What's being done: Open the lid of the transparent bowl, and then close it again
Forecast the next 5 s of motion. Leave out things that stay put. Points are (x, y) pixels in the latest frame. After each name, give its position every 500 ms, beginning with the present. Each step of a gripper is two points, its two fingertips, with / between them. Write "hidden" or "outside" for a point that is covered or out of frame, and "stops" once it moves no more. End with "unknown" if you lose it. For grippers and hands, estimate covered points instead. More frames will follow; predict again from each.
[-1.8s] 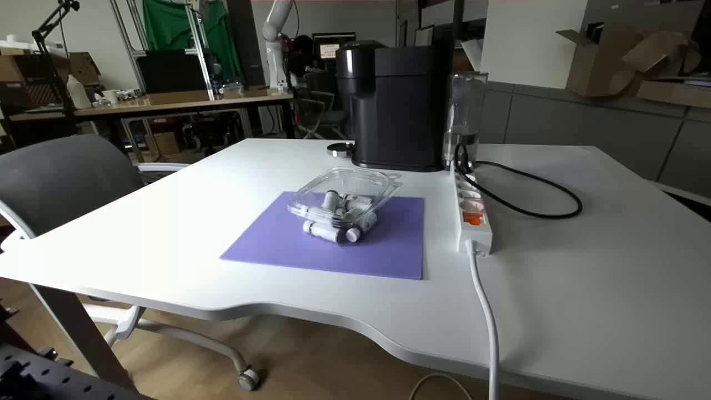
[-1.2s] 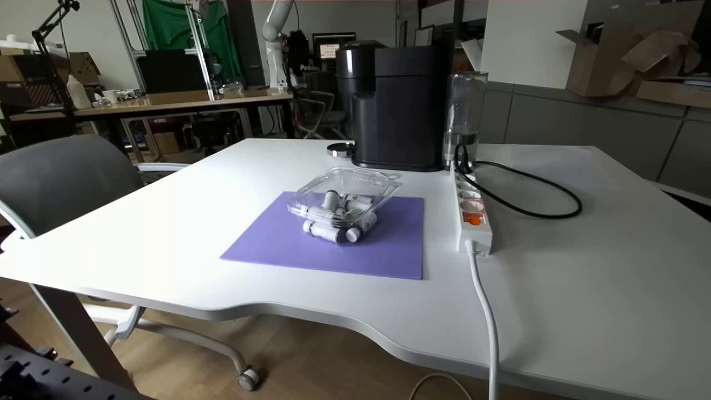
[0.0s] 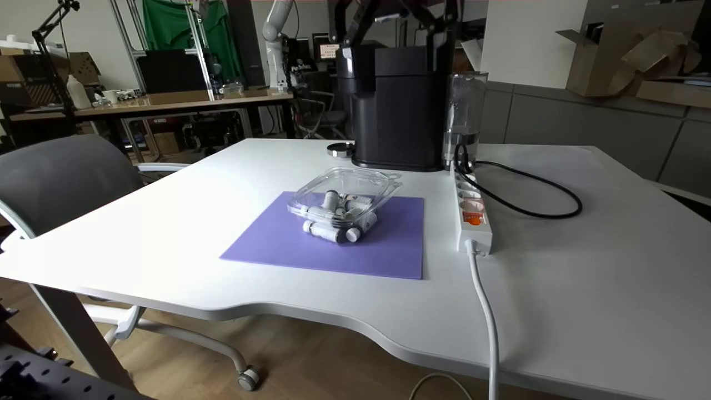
transparent plastic lid: (344, 190) (344, 190) (344, 190) (344, 190) (344, 190) (344, 190) (343, 190) (339, 186) (331, 173) (315, 154) (290, 149)
gripper: (428, 73)/(362, 80) (399, 104)/(344, 95) (425, 115)/(371, 111) (432, 155)/(382, 151) (417, 170)/(371, 163) (404, 177)/(361, 168) (401, 181)/(359, 170) (389, 177)/(348, 165) (368, 168)/(329, 153) (348, 144)/(308, 130) (312, 140)/(272, 128)

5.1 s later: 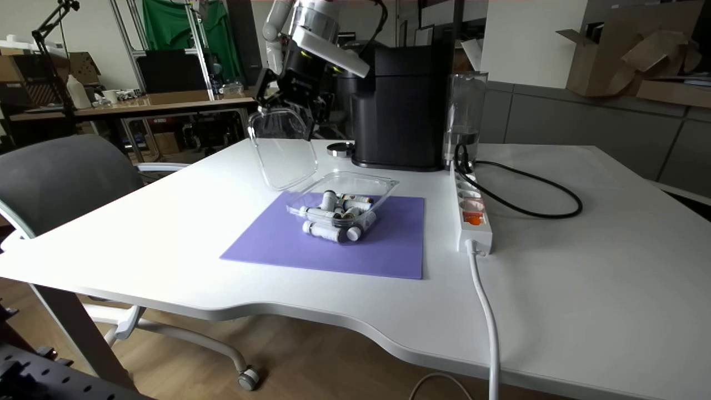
transparent plastic lid: (283, 149) (267, 157) (260, 200) stops
gripper: (304, 141)/(265, 130) (277, 150)/(237, 144) (269, 145)/(231, 148) (275, 146)/(235, 149) (271, 136)/(227, 137) (270, 131)/(223, 132) (290, 140)/(239, 146) (307, 167)/(259, 184) (307, 169)/(259, 186) (304, 169)/(257, 189) (284, 176)/(248, 203)

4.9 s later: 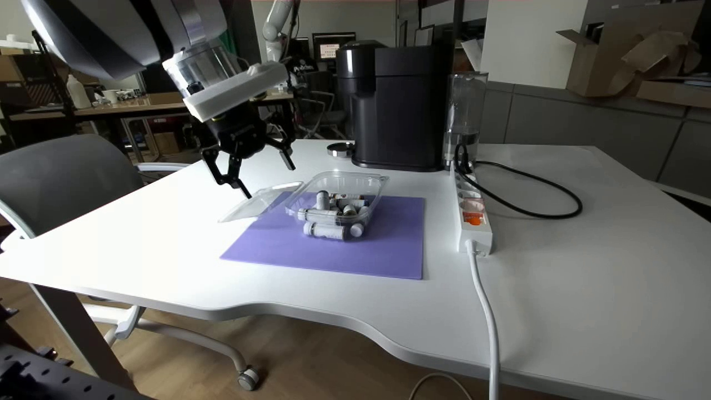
transparent plastic lid: (260, 201) (260, 201) (260, 201) (260, 201) (260, 201) (260, 201) (261, 199) (266, 192) (275, 177) (281, 162) (287, 149)
gripper: (290, 170)/(251, 196) (280, 185)/(245, 211) (263, 181)/(239, 212) (253, 180)/(239, 213) (250, 191)/(235, 226) (257, 192)/(245, 227) (258, 191)/(248, 226) (258, 173)/(254, 209) (272, 150)/(268, 189) (267, 128)/(264, 169) (282, 121)/(271, 165)

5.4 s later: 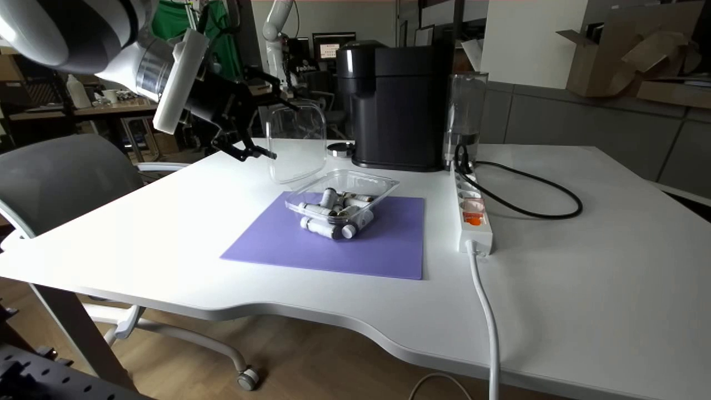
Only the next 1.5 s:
transparent plastic lid: (297, 141) (310, 144) (326, 167) (341, 189)
gripper: (296, 113)/(276, 155) (321, 79)/(301, 128) (356, 104)/(323, 144) (372, 144)/(328, 161)

